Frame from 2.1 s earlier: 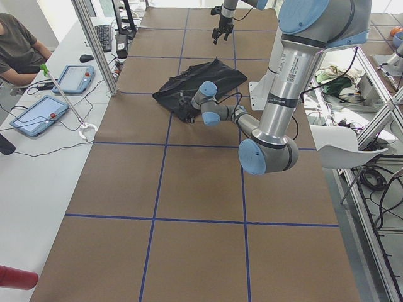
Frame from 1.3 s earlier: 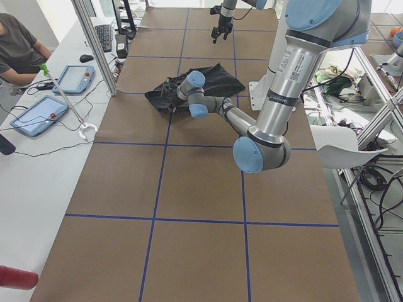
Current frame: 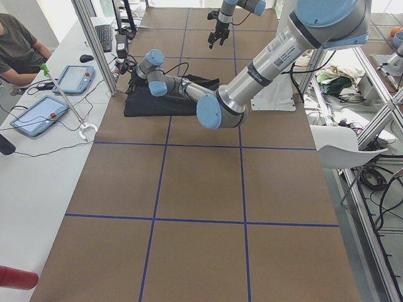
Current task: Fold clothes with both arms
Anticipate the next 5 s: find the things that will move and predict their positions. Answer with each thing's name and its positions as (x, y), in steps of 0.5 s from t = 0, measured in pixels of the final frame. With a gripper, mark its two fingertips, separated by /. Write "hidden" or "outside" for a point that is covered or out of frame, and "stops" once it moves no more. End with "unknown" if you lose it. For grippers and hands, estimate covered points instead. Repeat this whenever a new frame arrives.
black garment: (171, 97) (171, 97) (171, 97) (171, 97) (171, 97) (171, 97) (171, 97) (175, 95) (183, 91) (188, 89) (189, 89)
robot's left gripper: (126, 92)/(128, 86) (140, 104)/(144, 90) (146, 108)/(149, 93) (146, 108)/(149, 94) (146, 108)/(150, 94) (147, 108)/(150, 93) (147, 108)/(150, 93) (149, 106)/(152, 91) (181, 97)/(180, 82) (213, 101)/(210, 89) (229, 104)/(226, 96)
robot's right gripper: (210, 48)/(220, 44) (211, 68)/(220, 65) (207, 78)/(216, 76) (203, 81)/(211, 79) (204, 82)/(212, 80) (205, 82)/(211, 80) (207, 82)/(209, 81) (209, 78)/(209, 78) (218, 73)/(218, 72) (223, 69)/(224, 69) (224, 69)/(224, 69)

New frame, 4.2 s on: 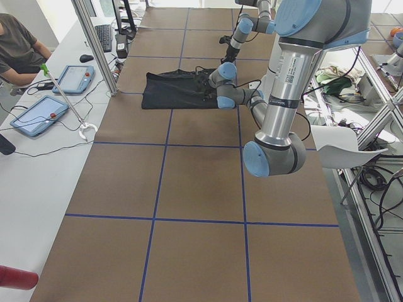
black garment: (188, 89) (188, 89) (189, 89) (190, 88) (190, 88) (191, 88) (192, 87) (194, 86) (197, 83) (200, 81) (197, 81)
robot's left gripper: (199, 98)/(197, 83) (222, 103)/(219, 92) (233, 105)/(231, 97) (238, 105)/(235, 98) (239, 105)/(236, 98) (238, 106)/(236, 100) (237, 103)/(237, 103) (236, 100)/(236, 100) (237, 97)/(237, 97) (239, 82)/(239, 82) (222, 73)/(222, 73)
robot's right gripper: (222, 70)/(222, 70) (224, 69)/(224, 69) (224, 69)/(224, 69) (224, 69)/(224, 68) (224, 68)/(224, 68) (224, 68)/(225, 68) (224, 68)/(225, 68) (225, 66)/(225, 66) (228, 65)/(228, 64) (233, 56)/(233, 56) (222, 45)/(223, 45)

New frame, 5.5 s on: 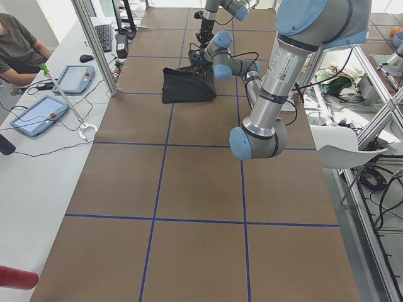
black garment: (190, 81) (187, 82) (183, 82) stops
robot's left gripper: (197, 73)/(197, 73) (183, 79)/(183, 79) (168, 85)/(168, 85) (154, 92)/(153, 80) (154, 88)/(155, 75) (152, 98)/(158, 85) (142, 126)/(155, 115) (138, 160)/(153, 147) (139, 180)/(154, 163) (144, 185)/(156, 167) (148, 191)/(159, 173)
robot's right gripper: (203, 48)/(203, 48) (189, 50)/(190, 50) (173, 55)/(174, 55) (153, 56)/(162, 54) (155, 50)/(165, 47) (165, 31)/(172, 27) (178, 11)/(182, 6) (188, 1)/outside outside (192, 3)/outside (194, 4)/outside

